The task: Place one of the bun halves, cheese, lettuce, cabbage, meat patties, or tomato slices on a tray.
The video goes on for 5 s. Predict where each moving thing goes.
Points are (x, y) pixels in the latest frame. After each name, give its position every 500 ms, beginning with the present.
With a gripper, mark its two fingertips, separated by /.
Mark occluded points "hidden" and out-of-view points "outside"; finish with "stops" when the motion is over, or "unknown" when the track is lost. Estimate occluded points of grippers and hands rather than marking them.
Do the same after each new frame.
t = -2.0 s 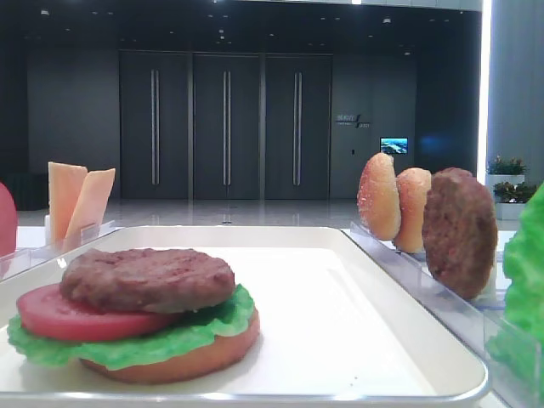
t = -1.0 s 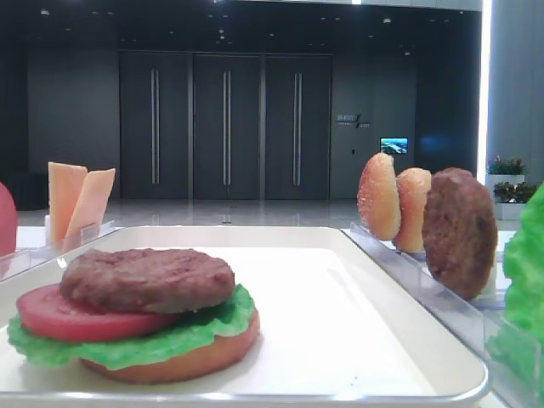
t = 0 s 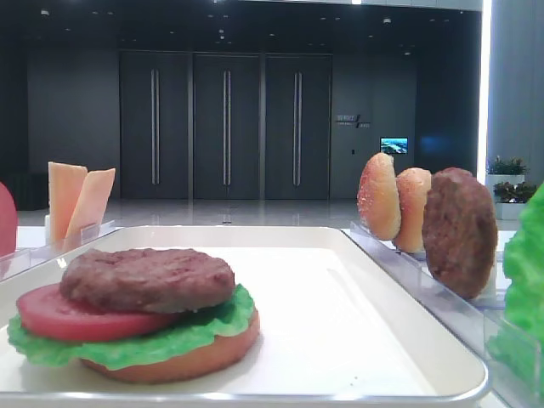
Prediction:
pale orange cheese slice: (88, 210) (88, 210) (88, 210) (88, 210) (88, 210) (88, 210) (88, 210) (88, 210) (90, 205) (102, 187) (115, 168)
robot's left gripper: outside outside outside outside/(26, 106) (78, 127)/(108, 128) (72, 145)/(115, 147) (84, 181)/(127, 184) (81, 204)/(124, 208) (92, 205)/(112, 207) (99, 208)/(101, 208) (114, 167)/(117, 167)

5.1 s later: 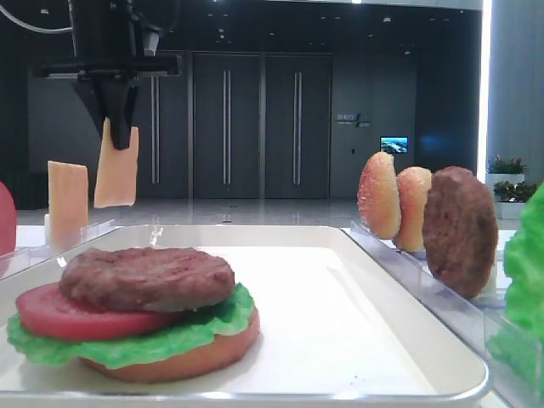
pale orange cheese slice: (116, 165) (128, 138) (87, 90) hidden (41, 17) (77, 12) (131, 6) (165, 31) (173, 98) (114, 106) (96, 134)
robot's left gripper: (116, 154)/(119, 155) (133, 129)/(135, 129) (87, 79)/(90, 79) outside outside outside outside outside (154, 79)/(156, 73) (67, 83)/(68, 77) (55, 113)/(56, 108)

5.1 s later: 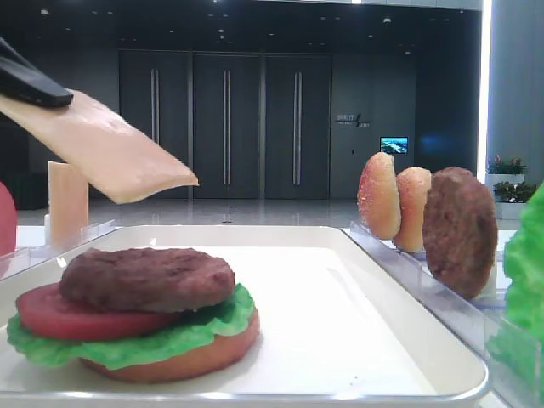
pale orange cheese slice: (95, 143) (99, 185) (102, 211) (99, 221) (95, 232) (91, 241) (90, 233) (96, 222) (102, 211) (101, 207) (82, 225)
robot's left gripper: (58, 121)/(60, 116) (70, 170)/(72, 164) (75, 190)/(77, 185) (67, 218)/(86, 155) (65, 221)/(90, 151) (54, 241)/(87, 173) (47, 242)/(84, 175) (23, 259)/(67, 190) (66, 240)/(110, 181) (115, 214)/(163, 165) (56, 243)/(112, 196)

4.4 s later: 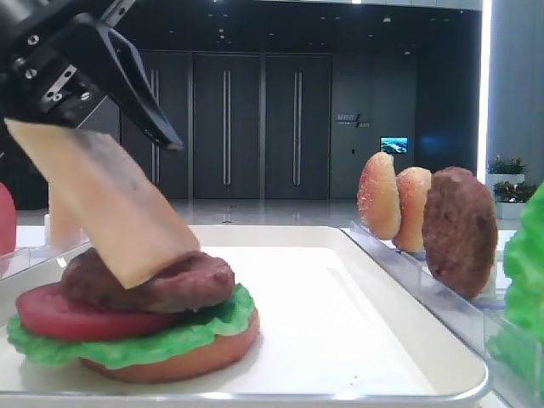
pale orange cheese slice: (106, 202) (87, 220) (77, 236) (93, 246) (111, 263) stops
robot's left gripper: (128, 213)/(173, 163) (86, 227)/(137, 178) (32, 223)/(85, 188) (50, 218)/(100, 187) (78, 249)/(127, 214) (22, 224)/(69, 202) outside/(2, 167) outside outside stops

